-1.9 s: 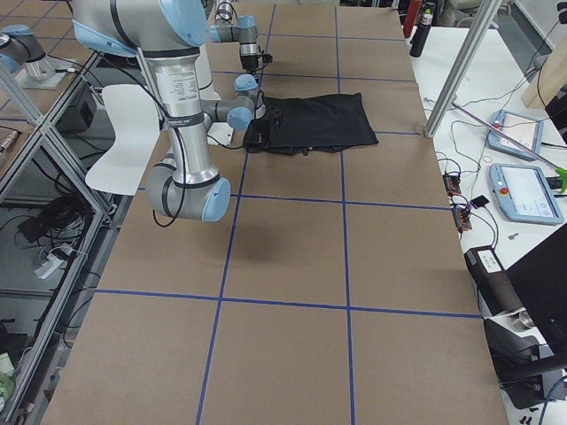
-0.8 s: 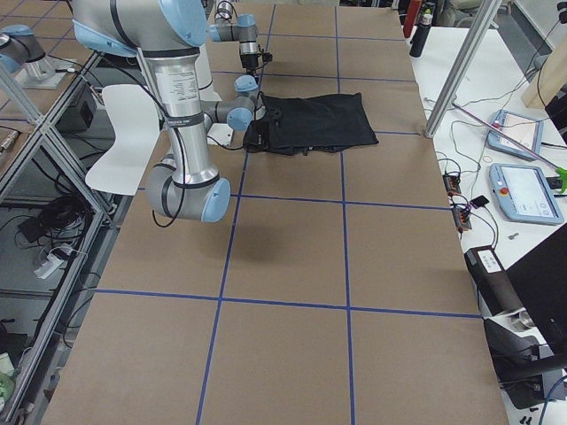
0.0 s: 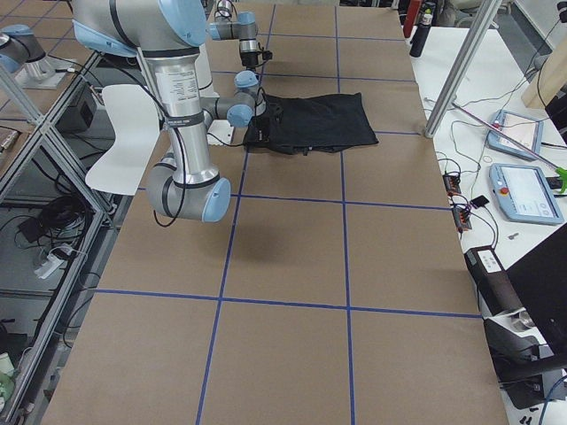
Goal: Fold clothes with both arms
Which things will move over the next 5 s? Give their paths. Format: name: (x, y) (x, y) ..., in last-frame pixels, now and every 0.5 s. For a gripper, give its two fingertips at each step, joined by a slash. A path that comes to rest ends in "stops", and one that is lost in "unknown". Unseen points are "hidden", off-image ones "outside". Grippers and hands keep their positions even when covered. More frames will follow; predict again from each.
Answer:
black garment: (312, 122) (306, 121) (300, 119) (296, 119) (304, 120) (311, 121) (318, 121) (322, 122) (325, 122) (328, 122) (332, 122)
robot's left gripper: (253, 95)/(253, 95) (251, 92)/(251, 92) (245, 77)/(246, 77) (249, 77)/(249, 77) (269, 78)/(269, 78) (293, 75)/(293, 75) (315, 74)/(315, 74) (334, 78)/(334, 78) (345, 88)/(345, 88) (354, 95)/(354, 95) (365, 90)/(367, 92)
robot's right gripper: (269, 143)/(269, 144) (268, 139)/(267, 139) (255, 127)/(255, 127) (252, 121)/(251, 121) (268, 120)/(268, 120) (290, 121)/(290, 121) (307, 122)/(307, 122) (319, 129)/(319, 129) (327, 135)/(327, 135) (329, 138)/(329, 138) (336, 136)/(336, 139)

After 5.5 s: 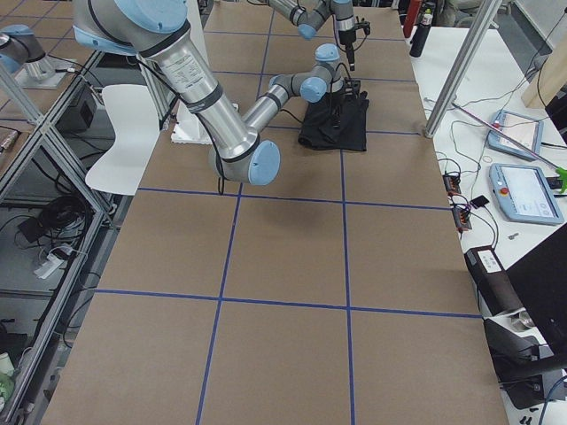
robot's left gripper: (351, 65)/(352, 72) (345, 59)/(345, 66) (345, 58)/(344, 65) (345, 58)/(344, 64) (345, 57)/(344, 64) (343, 55)/(343, 61) (342, 54)/(342, 60) (340, 43)/(338, 52) (346, 14)/(340, 24) outside outside
robot's right gripper: (339, 116)/(337, 128) (327, 103)/(326, 116) (329, 108)/(335, 116) (332, 115)/(339, 119) (339, 116)/(346, 119) (359, 123)/(366, 126) (375, 122)/(383, 126) (362, 121)/(371, 132) (349, 137)/(357, 151) (336, 159)/(348, 175) (316, 207)/(326, 229)

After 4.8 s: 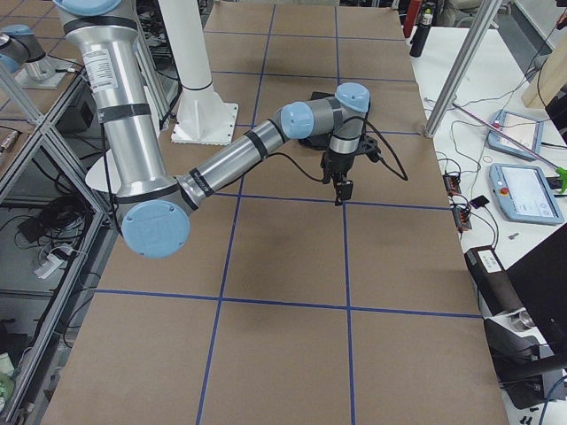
robot's right gripper: (325, 185)/(337, 205) (300, 236)/(308, 262) (272, 265)/(276, 295) (276, 259)/(278, 289) (285, 251)/(287, 281) stops

